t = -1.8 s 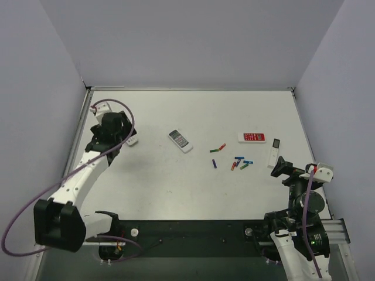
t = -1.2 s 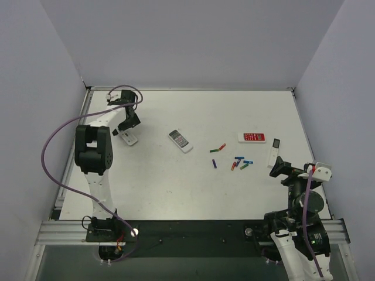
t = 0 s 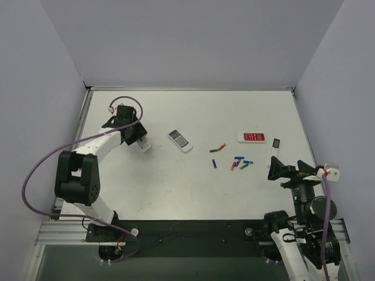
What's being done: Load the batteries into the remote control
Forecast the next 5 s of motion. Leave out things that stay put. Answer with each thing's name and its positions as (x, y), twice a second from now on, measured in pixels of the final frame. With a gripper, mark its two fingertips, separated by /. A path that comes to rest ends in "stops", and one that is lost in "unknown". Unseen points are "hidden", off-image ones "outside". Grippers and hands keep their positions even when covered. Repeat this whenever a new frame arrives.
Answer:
white remote control: (140, 140) (169, 131) (192, 133) (194, 133) (196, 136) (197, 141) (194, 144) (192, 147) (185, 150) (177, 162) (176, 167)
grey battery cover: hidden (172, 136) (194, 139) (196, 139) (198, 142) (199, 145) (195, 149) (194, 151) (187, 155) (178, 167) (177, 172)
robot's left gripper: (136, 140)/(145, 133) (167, 129)/(174, 124) (192, 129)/(195, 127) (195, 127)/(197, 127) (185, 129)/(192, 130) (180, 132)/(194, 132) (188, 139)/(200, 139) (186, 139)/(196, 138) (187, 140)/(191, 139) (177, 152)/(181, 151) (179, 158)/(182, 157)
robot's right gripper: (274, 155)/(297, 159) (232, 143)/(246, 143) (199, 143)/(204, 143) (190, 145)/(190, 144) (190, 150)/(192, 148) (194, 157)/(201, 153) (192, 158)/(199, 153) (191, 160)/(198, 155) (185, 163)/(199, 152) (186, 178)/(192, 158) (181, 179)/(182, 165)

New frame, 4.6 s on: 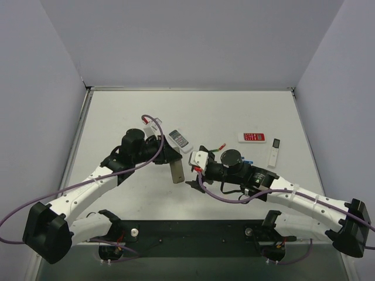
white remote control: (176, 166) (176, 167) (176, 167) (175, 167) (173, 169) (171, 172) (171, 174) (173, 173) (174, 173) (174, 173) (174, 170)
grey battery cover: (177, 171) (177, 172) (176, 172) (175, 172) (173, 174) (172, 176) (172, 178) (174, 178) (175, 178) (175, 178) (174, 175)
robot's left gripper: (178, 156)/(182, 156) (179, 158)/(182, 157) (179, 158)/(182, 158) (177, 158)/(181, 157) (174, 158)/(178, 157) (174, 169)/(178, 168) (171, 166)/(176, 165) (175, 166)/(179, 165) (176, 166)/(180, 165) stops
robot's right gripper: (185, 181)/(190, 161) (181, 179)/(182, 166) (180, 179)/(180, 168) (178, 177)/(179, 171) (177, 174)/(178, 171) (179, 159)/(180, 157) (178, 176)/(182, 162) (180, 186)/(181, 172) (178, 184)/(179, 170) (177, 185)/(178, 171) (176, 181)/(177, 170)

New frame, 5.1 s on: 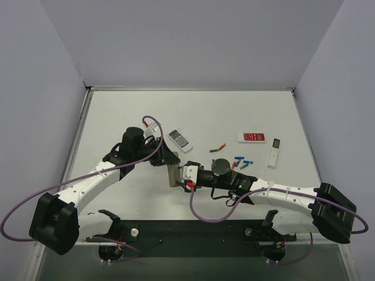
white remote control: (173, 169) (172, 169) (171, 165) (169, 162) (166, 162) (164, 159) (154, 156) (157, 172) (160, 172) stops
grey battery cover: (174, 174) (173, 173) (172, 169) (171, 167) (183, 174) (202, 185) stops
robot's left gripper: (177, 162)/(181, 160) (176, 161)/(180, 160) (174, 157)/(178, 156) (170, 155)/(174, 154) (168, 160)/(173, 159) (163, 151)/(168, 151) (151, 146)/(156, 146) (156, 163)/(160, 163) (159, 163)/(163, 163) stops
robot's right gripper: (176, 180)/(177, 169) (175, 178)/(176, 171) (175, 173)/(177, 167) (176, 170)/(178, 164) (179, 164)/(181, 158) (189, 155)/(195, 147) (214, 157)/(224, 154) (225, 164)/(231, 163) (237, 162)/(240, 163) (235, 163)/(238, 163) (227, 159)/(229, 160)

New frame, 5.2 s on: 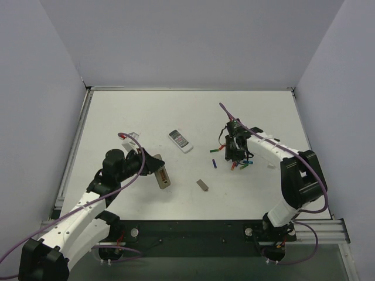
white remote control: (162, 172) (162, 172) (163, 172) (165, 170) (166, 167) (166, 163) (165, 163) (164, 164) stops
red-orange battery: (233, 166) (233, 166) (233, 166) (220, 157) (195, 154) (168, 159) (167, 162) (166, 164) stops
robot's left gripper: (160, 162)/(164, 162) (161, 162)/(165, 162) (162, 163)/(165, 162) (164, 163)/(167, 162) (165, 155)/(167, 155) (165, 153)/(167, 152) (164, 152)/(166, 151) (163, 154)/(166, 153) (162, 156)/(164, 155) stops
robot's right gripper: (228, 161)/(231, 161) (232, 163)/(235, 163) (232, 164)/(234, 165) (226, 159)/(226, 159) (186, 150)/(187, 149) (167, 158)/(167, 157) (166, 160)/(167, 160) (166, 163)/(166, 162) stops

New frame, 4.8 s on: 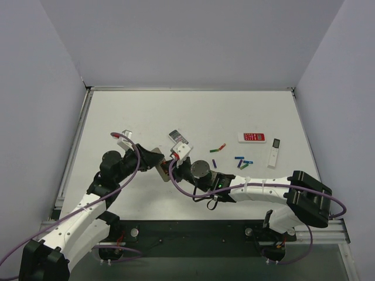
robot's left gripper: (160, 155)/(163, 155) (161, 156)/(164, 155) (162, 156)/(165, 156) (163, 156)/(166, 155) (164, 156)/(167, 156) stops
robot's right gripper: (165, 164)/(166, 162) (164, 165)/(166, 163) (165, 165)/(168, 161) (166, 166)/(172, 158) (166, 168)/(175, 158) (173, 167)/(179, 153) (174, 169)/(174, 160) (168, 165)/(168, 162) (167, 166)/(167, 164) stops

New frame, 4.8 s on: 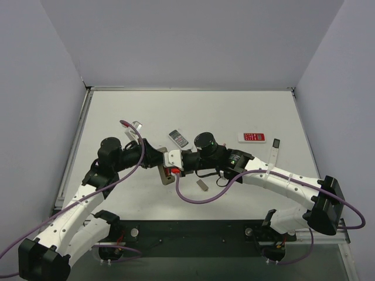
white remote control: (166, 166) (164, 166) (162, 165) (160, 163) (161, 165) (160, 166) (159, 164) (158, 162) (157, 161) (157, 162) (159, 167)
red-orange battery: (167, 172) (166, 171) (164, 171) hidden (163, 170) (162, 169) (161, 166) (160, 165) (159, 164) (160, 165) (161, 170)
robot's left gripper: (167, 156)/(170, 156) (165, 155)/(168, 155) (163, 155)/(166, 155) (160, 152)/(163, 151) (161, 155)/(164, 155) (161, 155)/(164, 156) (159, 154)/(163, 154) (157, 153)/(160, 153) (156, 152)/(159, 152) (155, 153)/(158, 153) (156, 159)/(159, 158)
robot's right gripper: (166, 165)/(166, 165) (164, 165)/(164, 165) (162, 165)/(162, 165) (163, 169)/(163, 167) (167, 173)/(169, 162) (165, 172)/(170, 164) (163, 168)/(168, 163) (162, 165)/(166, 161) (161, 163)/(164, 160) (160, 163)/(167, 157) (189, 141)/(208, 136)

